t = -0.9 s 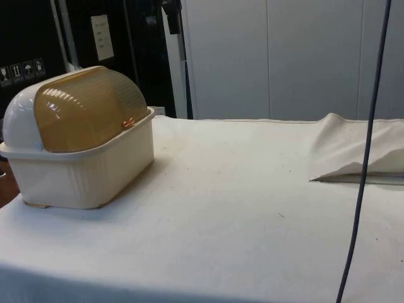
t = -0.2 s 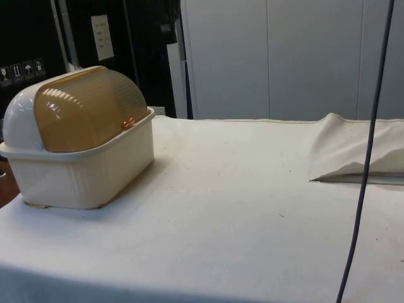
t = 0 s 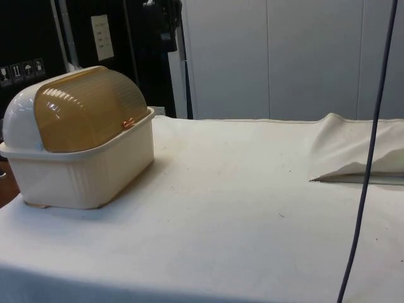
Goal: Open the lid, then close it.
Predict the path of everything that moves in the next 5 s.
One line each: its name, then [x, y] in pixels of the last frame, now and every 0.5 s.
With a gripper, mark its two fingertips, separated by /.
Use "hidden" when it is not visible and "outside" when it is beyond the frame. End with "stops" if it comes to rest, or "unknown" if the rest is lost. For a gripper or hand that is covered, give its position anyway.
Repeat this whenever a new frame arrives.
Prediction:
translucent amber lid: [89, 109] [89, 109] [89, 109] [89, 109] [89, 109] [89, 109] [89, 109] [89, 109] [85, 107] [81, 104] [78, 100]
black robot gripper: [170, 52]/[173, 50] [171, 71]/[174, 70] [171, 89]/[174, 87] [170, 104]/[172, 102] [168, 119]/[171, 118] [158, 123]/[161, 121] [147, 125]/[149, 123] [140, 125]/[143, 124] [135, 121]/[137, 119] [128, 111]/[130, 109] [120, 96]/[122, 94]

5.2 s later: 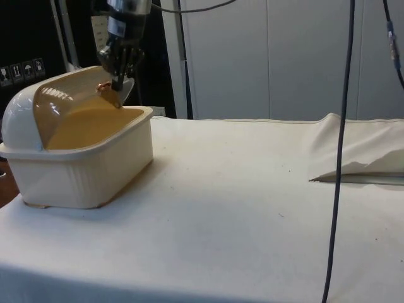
translucent amber lid: [77, 98] [72, 99] [69, 100] [69, 101] [68, 101] [68, 101] [69, 101] [71, 99] [75, 98] [79, 101] [84, 105]
black robot gripper: [116, 90]/[119, 88] [101, 80]/[103, 78] [91, 69]/[94, 67] [84, 65]/[87, 63] [76, 66]/[79, 64] [69, 68]/[72, 67] [67, 76]/[69, 74] [72, 79]/[75, 78] [80, 88]/[83, 87] [96, 91]/[99, 89] [113, 92]/[117, 90]

